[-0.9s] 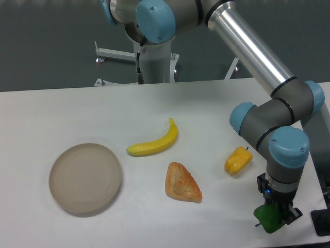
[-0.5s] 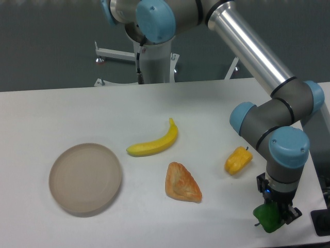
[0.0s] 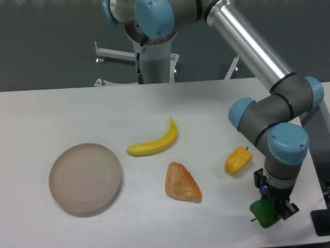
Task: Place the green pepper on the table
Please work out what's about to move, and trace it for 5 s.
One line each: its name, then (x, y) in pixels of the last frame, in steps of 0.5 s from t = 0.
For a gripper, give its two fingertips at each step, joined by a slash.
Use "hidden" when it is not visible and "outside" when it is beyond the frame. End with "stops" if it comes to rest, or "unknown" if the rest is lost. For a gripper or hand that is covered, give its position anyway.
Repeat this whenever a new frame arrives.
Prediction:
green pepper: (265, 212) (245, 192) (244, 167) (242, 141) (238, 123) (228, 123) (221, 123) (218, 123) stops
gripper: (278, 214)/(268, 202) (257, 193)/(247, 182) (241, 154)/(233, 143) (248, 132)/(242, 121) (244, 124)/(238, 114) (232, 124)/(226, 114) (227, 125)/(221, 115) (225, 125)/(219, 115) stops

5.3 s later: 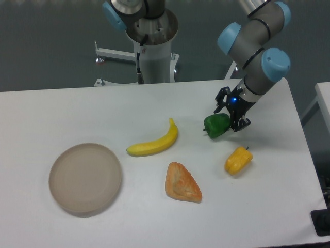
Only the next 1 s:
gripper: (226, 129)/(216, 112) (236, 131)/(223, 109) (238, 137)/(220, 116)

